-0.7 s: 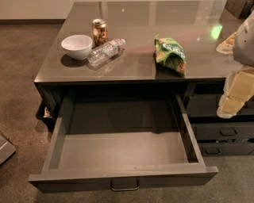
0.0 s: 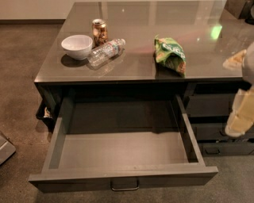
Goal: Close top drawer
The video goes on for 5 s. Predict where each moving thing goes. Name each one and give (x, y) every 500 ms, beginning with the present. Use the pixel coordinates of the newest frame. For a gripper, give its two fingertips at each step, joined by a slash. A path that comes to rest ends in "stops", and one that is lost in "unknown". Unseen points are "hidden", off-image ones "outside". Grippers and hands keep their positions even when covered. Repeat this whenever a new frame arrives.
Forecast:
dark gray drawer with metal handle: (123, 141) (123, 141) (123, 141) (123, 141) (123, 141) (123, 141) (123, 141) (123, 140) (123, 137) (122, 132) (122, 121)
robot gripper: (224, 65)/(230, 134) (225, 90)/(237, 163) (227, 116)/(244, 193) (211, 135)/(229, 201) (205, 156)/(217, 201) (202, 179)/(206, 200) (199, 188)/(200, 195) (194, 186)/(195, 191) (188, 177)/(189, 182) (181, 166)/(183, 177) (172, 145)/(182, 183)

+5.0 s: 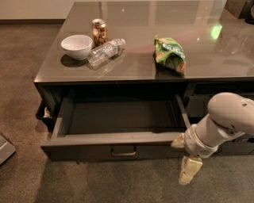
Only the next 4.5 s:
dark gray drawer with metal handle: (122, 121) (121, 113) (121, 109) (121, 109) (121, 109) (121, 109) (121, 106) (121, 104) (120, 100) (120, 97)
robot gripper: (172, 145)/(182, 183) (167, 131)/(178, 177) (164, 130)/(173, 164) (163, 134)/(166, 148) (163, 133)/(164, 138) (163, 129)/(164, 132) (160, 123)/(161, 126) (157, 118)/(156, 125) (160, 111)/(156, 134) (165, 103)/(158, 141)

